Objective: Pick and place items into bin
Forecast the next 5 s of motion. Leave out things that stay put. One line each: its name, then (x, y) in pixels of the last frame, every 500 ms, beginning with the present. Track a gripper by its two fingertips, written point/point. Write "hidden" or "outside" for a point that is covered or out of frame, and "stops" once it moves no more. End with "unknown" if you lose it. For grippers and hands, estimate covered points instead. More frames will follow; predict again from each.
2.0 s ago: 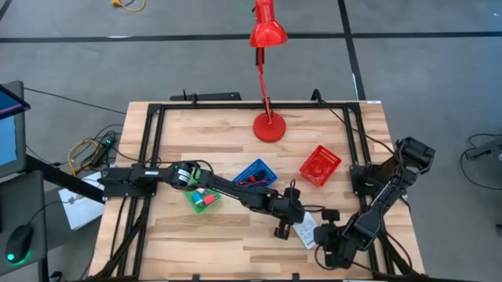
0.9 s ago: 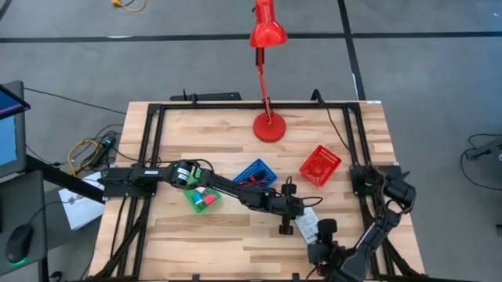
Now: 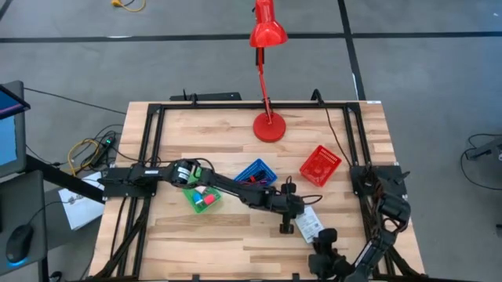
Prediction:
white printed box: (309, 223) (307, 222) (307, 222) (307, 222) (307, 222) (307, 222) (309, 219) (308, 214) (308, 213) (309, 209) (309, 207)
robot's left gripper: (299, 213)/(299, 213) (298, 212)/(298, 212) (298, 211)/(298, 211) (298, 211)/(298, 211) (298, 210)/(298, 210) (298, 211)/(298, 211) (298, 204)/(298, 204) (297, 203)/(297, 203) (293, 204)/(293, 204) stops

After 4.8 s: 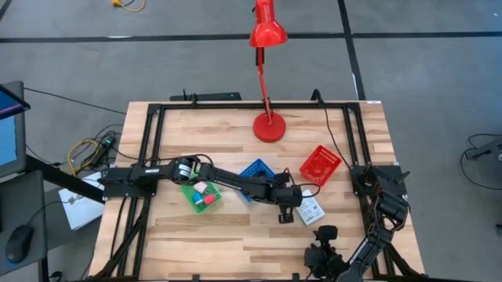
white printed box: (309, 207) (309, 208) (309, 210) (309, 211) (308, 212) (307, 212) (304, 214) (313, 190) (322, 166) (328, 156) (328, 166)
robot's left gripper: (291, 199)/(291, 199) (291, 202)/(291, 202) (291, 204)/(291, 204) (292, 206)/(292, 206) (291, 205)/(291, 205) (292, 205)/(292, 205) (291, 200)/(291, 200) (277, 187)/(277, 187) (268, 179)/(268, 179) (256, 169)/(256, 169) (256, 171)/(256, 171)
robot's right gripper: (315, 245)/(316, 232) (326, 239)/(331, 227) (329, 246)/(338, 235) (325, 228)/(333, 219) (320, 225)/(325, 219) (311, 223)/(315, 217) (309, 220)/(310, 219) (311, 201)/(311, 200) (323, 171)/(323, 170) (336, 163)/(337, 161) (339, 163)/(339, 161)

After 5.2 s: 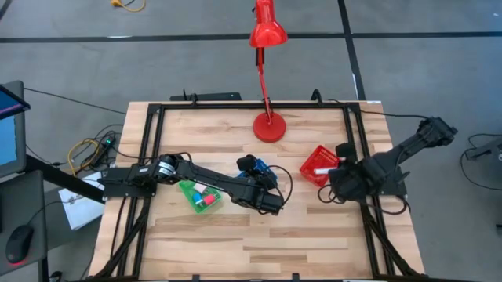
white printed box: (328, 170) (322, 170) hidden hidden hidden (316, 164) stops
robot's left gripper: (256, 172)/(256, 172) (256, 174)/(256, 174) (256, 177)/(256, 177) (256, 178)/(256, 178) (256, 179)/(256, 179) (256, 179)/(256, 179) (256, 179)/(256, 179) (256, 180)/(256, 180) (255, 180)/(255, 180) (244, 171)/(244, 171) (206, 150)/(206, 150)
robot's right gripper: (340, 169)/(339, 168) (334, 165)/(333, 164) (324, 161)/(322, 159) (324, 156)/(321, 151) (326, 162)/(320, 152) (331, 169)/(327, 159) (331, 172)/(329, 165) (324, 164)/(324, 163) (325, 160)/(325, 160) (324, 160)/(324, 160) (318, 148)/(318, 148)

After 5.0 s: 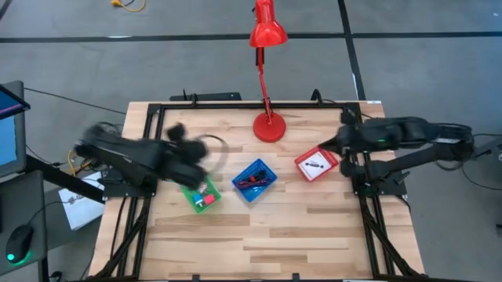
robot's left gripper: (206, 150)/(206, 150) (195, 176)/(195, 176) (179, 166)/(179, 166) (188, 175)/(188, 175) (192, 180)/(192, 180) stops
robot's right gripper: (318, 148)/(318, 148) (316, 169)/(316, 169) (324, 165)/(324, 165) (318, 169)/(318, 169) stops

